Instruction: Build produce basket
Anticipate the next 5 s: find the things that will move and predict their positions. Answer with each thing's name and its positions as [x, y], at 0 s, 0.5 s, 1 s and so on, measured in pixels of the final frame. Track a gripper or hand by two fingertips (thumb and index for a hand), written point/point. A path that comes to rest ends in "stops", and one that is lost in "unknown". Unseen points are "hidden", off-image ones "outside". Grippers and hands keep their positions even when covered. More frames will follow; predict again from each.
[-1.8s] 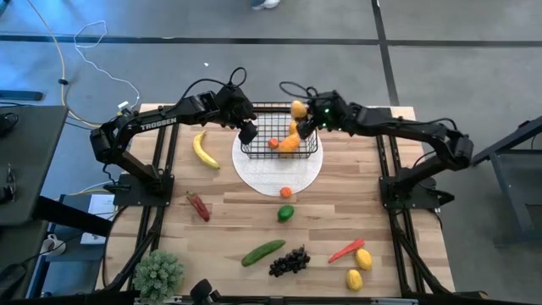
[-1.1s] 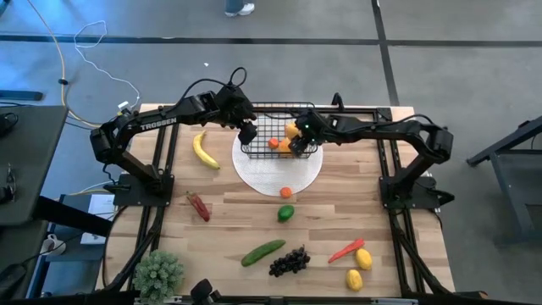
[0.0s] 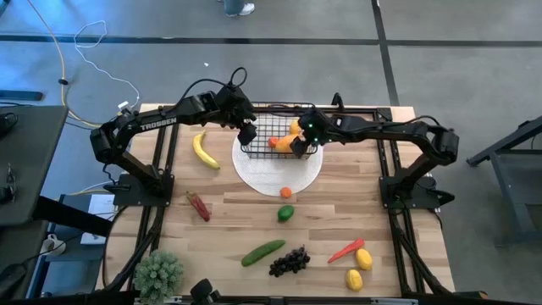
yellow lemon: [363, 258] [363, 258] [363, 258] [363, 258] [363, 258] [363, 258] hidden hidden [363, 258] [363, 257] [353, 240]
robot's left gripper: [250, 118]/[256, 128] [248, 119]/[254, 129] [243, 135]/[249, 145] [243, 159]/[249, 169] [242, 183]/[248, 194] [237, 203]/[243, 215] [235, 207]/[241, 219] [235, 207]/[241, 219] [235, 207]/[241, 219] [235, 207]/[241, 219] [237, 203]/[243, 215]
robot's right gripper: [292, 143]/[302, 135] [295, 136]/[305, 128] [306, 152]/[315, 142] [318, 179]/[326, 168] [331, 203]/[336, 190] [341, 222]/[346, 208] [353, 238]/[363, 227] [357, 250]/[369, 241] [359, 262]/[373, 254] [363, 261]/[369, 257] [355, 252]/[361, 249]

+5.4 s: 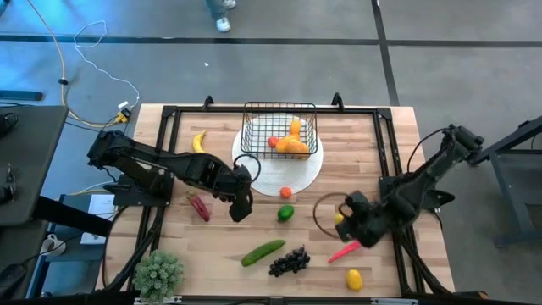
yellow lemon: [341, 219] [328, 169] [316, 122] [307, 110] [301, 112] [302, 115] [303, 133] stops
person's hand: outside outside outside outside outside outside [185, 13]/[181, 16] [190, 39]/[185, 44] [206, 41]/[201, 47] [209, 24]/[204, 29] [179, 8]/[173, 11]
robot's left gripper: [240, 192]/[246, 204] [243, 174]/[250, 184] [242, 150]/[250, 160] [241, 134]/[249, 143] [238, 120]/[246, 130] [236, 115]/[244, 125] [236, 116]/[244, 126] [232, 128]/[240, 137] [233, 144]/[241, 154] [225, 161]/[234, 171] [217, 182]/[227, 191]
robot's right gripper: [339, 224]/[344, 220] [324, 174]/[328, 170] [312, 125]/[316, 121] [304, 112]/[309, 109] [297, 116]/[302, 114] [296, 117]/[303, 114] [297, 115]/[306, 111] [301, 109]/[309, 105] [301, 128]/[308, 123] [299, 159]/[305, 152] [302, 185]/[307, 176]

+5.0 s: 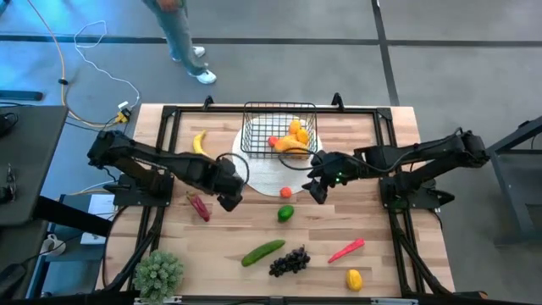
robot's left gripper: [217, 183]/[227, 193] [199, 203]/[212, 208] [188, 205]/[202, 208] [185, 206]/[200, 207] [190, 205]/[203, 203] [193, 205]/[206, 201] [191, 207]/[204, 203] [192, 209]/[205, 205] [196, 206]/[202, 205] [202, 205]/[205, 205] [219, 190]/[222, 190]

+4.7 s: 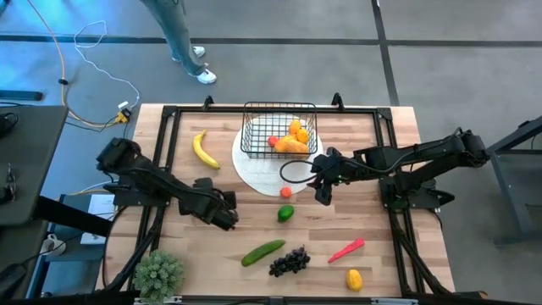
dark red pepper: hidden hidden [236, 153] [245, 129] [245, 110] [249, 103] [254, 108] [257, 116] [260, 126] [260, 133] [261, 136]
robot's left gripper: [210, 200]/[213, 200] [223, 182]/[226, 182] [237, 158]/[239, 160] [247, 135]/[249, 137] [245, 114]/[247, 115] [250, 108]/[253, 109] [258, 113]/[260, 114] [257, 123]/[260, 124] [257, 127]/[261, 128] [256, 127]/[263, 130] [261, 129]/[267, 132]
robot's right gripper: [307, 184]/[311, 172] [305, 176]/[311, 167] [305, 168]/[313, 160] [304, 161]/[314, 155] [302, 141]/[311, 136] [304, 128]/[313, 124] [305, 121]/[315, 117] [305, 121]/[315, 116] [306, 121]/[315, 117] [307, 123]/[316, 118] [304, 129]/[312, 124]

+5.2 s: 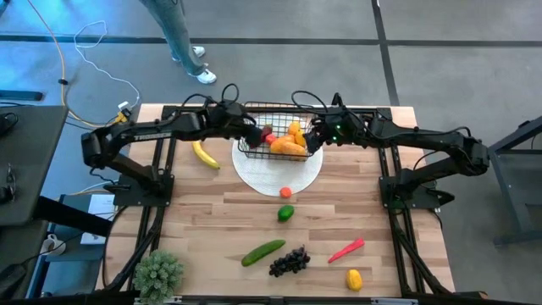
robot's left gripper: [255, 129]/[262, 132] [238, 143]/[244, 148] [233, 161]/[238, 168] [222, 177]/[227, 184] [219, 183]/[224, 191] [218, 185]/[225, 190] [218, 185]/[225, 190] [219, 185]/[226, 190] [219, 185]/[226, 190] [219, 183]/[226, 188] [220, 175]/[227, 181]
robot's right gripper: [302, 135]/[310, 130] [302, 161]/[309, 157] [308, 188]/[316, 183] [294, 190]/[300, 186] [279, 203]/[283, 193] [284, 214]/[284, 200] [291, 217]/[285, 202] [289, 222]/[283, 209] [288, 218]/[283, 205] [288, 218]/[284, 208] [279, 214]/[278, 207]

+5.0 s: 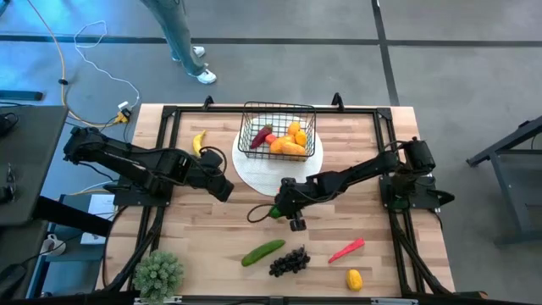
green lime: [277, 211] [266, 188] [266, 155] [274, 134] [285, 117] [284, 121] [281, 127] stops
robot's left gripper: [220, 175]/[227, 181] [220, 167]/[227, 174] [217, 153]/[226, 161] [213, 142]/[223, 149] [210, 138]/[221, 144] [208, 135]/[219, 140] [210, 138]/[221, 143] [198, 145]/[211, 148] [196, 162]/[208, 165] [206, 176]/[216, 182] [232, 195]/[237, 205]
robot's right gripper: [279, 214]/[278, 207] [268, 194]/[270, 187] [267, 158]/[270, 152] [276, 129]/[279, 124] [286, 122]/[288, 117] [285, 127]/[287, 122] [281, 128]/[286, 119] [283, 122]/[289, 113] [290, 126]/[297, 118] [292, 154]/[300, 146] [289, 162]/[298, 155]

